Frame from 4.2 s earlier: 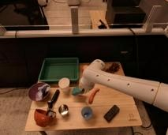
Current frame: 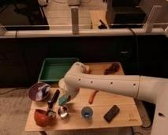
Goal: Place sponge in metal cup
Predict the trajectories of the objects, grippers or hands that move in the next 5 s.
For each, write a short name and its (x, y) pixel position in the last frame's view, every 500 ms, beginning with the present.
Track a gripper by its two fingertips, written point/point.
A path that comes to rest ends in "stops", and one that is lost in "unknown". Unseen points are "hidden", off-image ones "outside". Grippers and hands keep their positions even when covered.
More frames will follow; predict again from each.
green and blue sponge: (65, 100) (65, 98) (66, 100) (65, 104) (64, 107) (64, 108) (66, 108) (67, 108) (72, 107) (77, 105) (78, 105)
robot's right gripper: (68, 98)/(67, 97) (68, 96)/(67, 96) (70, 97)/(68, 97) (70, 101)/(69, 101) (69, 104)/(68, 103) (69, 105)/(67, 105) (74, 106)/(61, 105) (77, 106)/(58, 105) stops

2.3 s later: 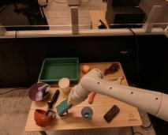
green and blue sponge: (64, 108) (65, 108) (67, 108) (70, 107) (75, 106) (78, 105) stops
robot's right gripper: (69, 104)/(68, 104) (72, 106)/(63, 105) (76, 106)/(59, 105) (78, 106)/(59, 105) stops

